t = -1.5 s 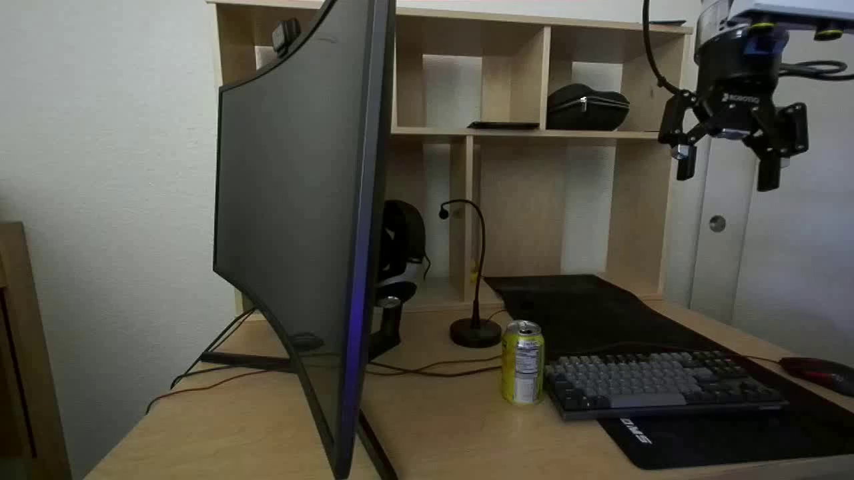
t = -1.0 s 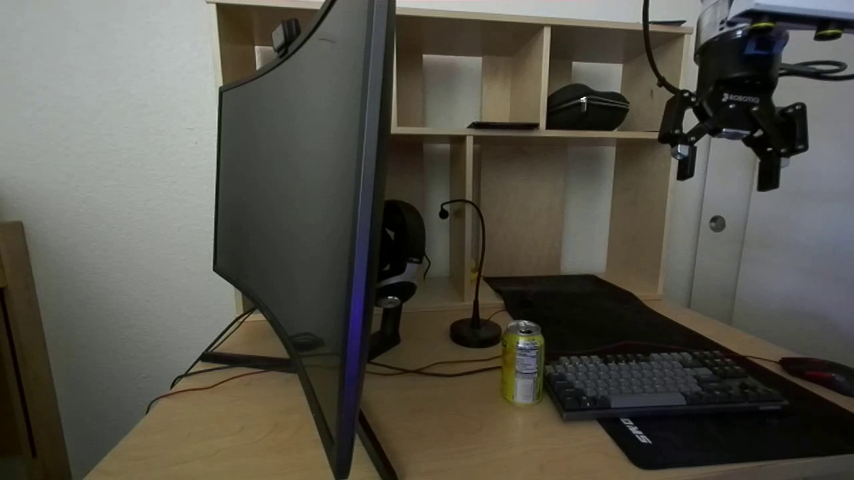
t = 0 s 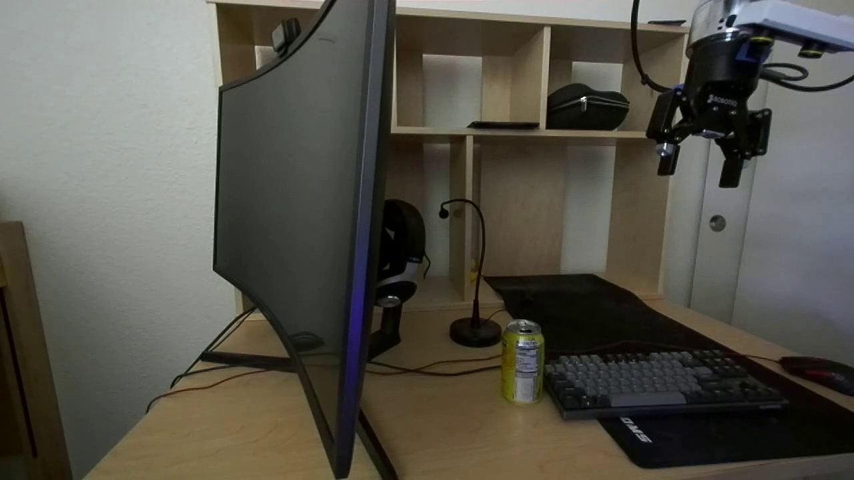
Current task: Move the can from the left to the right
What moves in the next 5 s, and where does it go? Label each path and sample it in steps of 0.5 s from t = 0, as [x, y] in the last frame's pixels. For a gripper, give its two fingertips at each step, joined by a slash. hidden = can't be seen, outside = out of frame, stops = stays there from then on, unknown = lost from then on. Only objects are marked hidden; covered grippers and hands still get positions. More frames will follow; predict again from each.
gripper: [723, 187]/[668, 176] [726, 187]/[681, 178] [727, 187]/[686, 179] [727, 187]/[686, 179] [657, 180]/[621, 173] [638, 181]/[602, 175] [586, 252]/[548, 254] [578, 266]/[537, 270] [561, 276]/[516, 279] [570, 281]/[523, 285] [569, 281]/[520, 283]

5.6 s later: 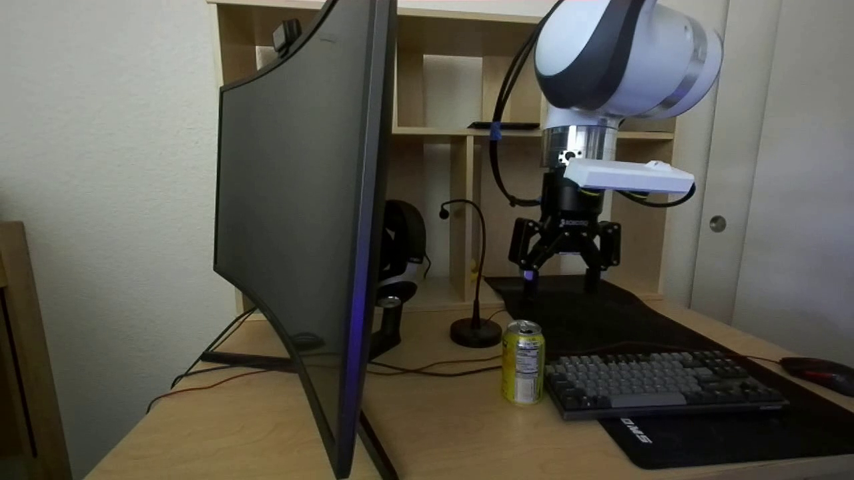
gripper: [585, 293]/[531, 295] [586, 293]/[532, 295] [580, 312]/[526, 314] [569, 324]/[517, 324] [567, 318]/[516, 320] [567, 319]/[516, 323] [548, 295]/[500, 298] [548, 296]/[499, 299] [558, 312]/[509, 319] [558, 321]/[510, 329] [551, 325]/[502, 330]

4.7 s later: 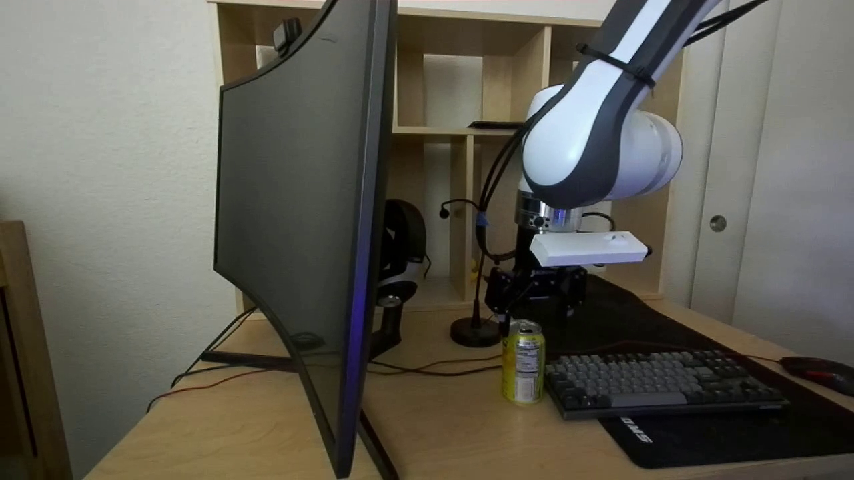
gripper: [552, 326]/[503, 332] [553, 326]/[503, 331] [553, 328]/[503, 332] [554, 328]/[503, 331] [557, 327]/[505, 328] [559, 330]/[507, 332] [558, 329]/[506, 331] [557, 329]/[505, 331] [548, 353]/[496, 350] [544, 350]/[512, 349] [546, 351]/[525, 352]

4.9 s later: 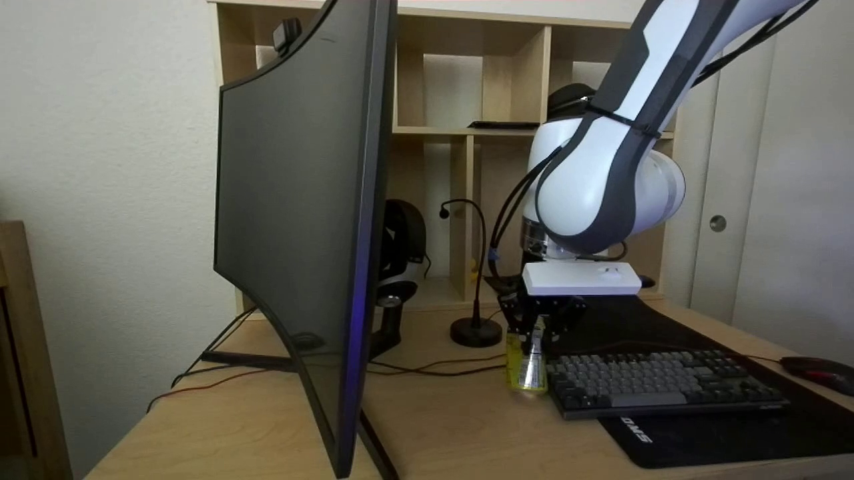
yellow soda can: [527, 356] [502, 360] [492, 359] [482, 357] [475, 356] [475, 356] [475, 356] [474, 355] [474, 349] [488, 330] [530, 295]
gripper: [540, 348]/[523, 349] [575, 360]/[534, 367] [591, 367]/[536, 376] [559, 331]/[503, 323] [544, 334]/[490, 325] [502, 330]/[454, 318] [500, 338]/[453, 327] [495, 348]/[452, 339] [483, 344]/[458, 339] [478, 328]/[464, 325] [533, 291]/[521, 287]

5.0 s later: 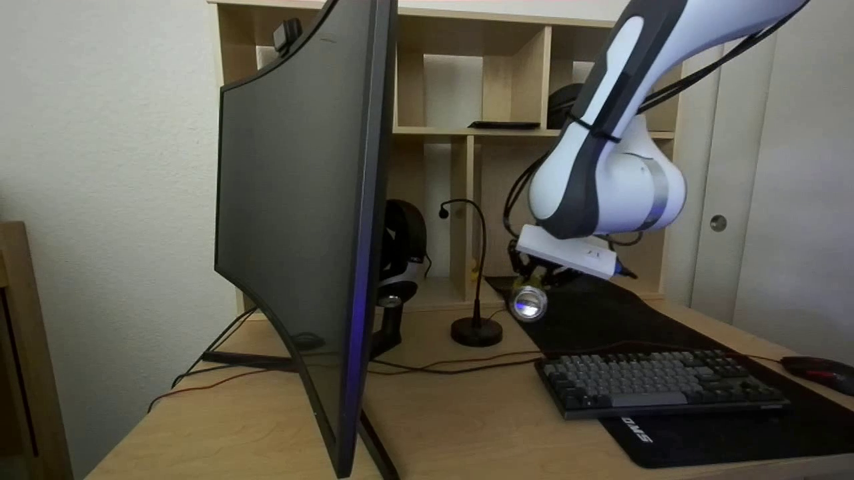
yellow soda can: [530, 295] [610, 265] hidden hidden hidden hidden hidden hidden hidden hidden hidden
gripper: [533, 291]/[521, 287] [623, 261]/[611, 256] [626, 212]/[615, 207] [636, 202]/[625, 198] [644, 170]/[634, 167] [644, 172]/[634, 169] [657, 170]/[646, 169] [698, 197]/[686, 197] [722, 215]/[708, 215] [764, 179]/[748, 179] [763, 183]/[747, 184]

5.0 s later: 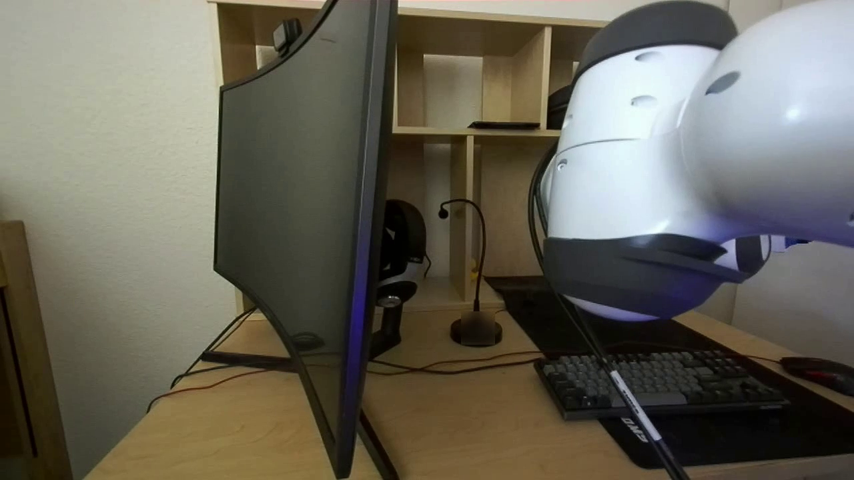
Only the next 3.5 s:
yellow soda can: hidden hidden [622, 251] [647, 268] [676, 291] [697, 308] [703, 314] [710, 319]
gripper: [763, 183]/[747, 184] [680, 221]/[667, 220] [630, 235]/[619, 233] [651, 259]/[639, 255] [700, 302]/[688, 297] [711, 305]/[699, 300] [715, 318]/[704, 313] [704, 314]/[678, 300]

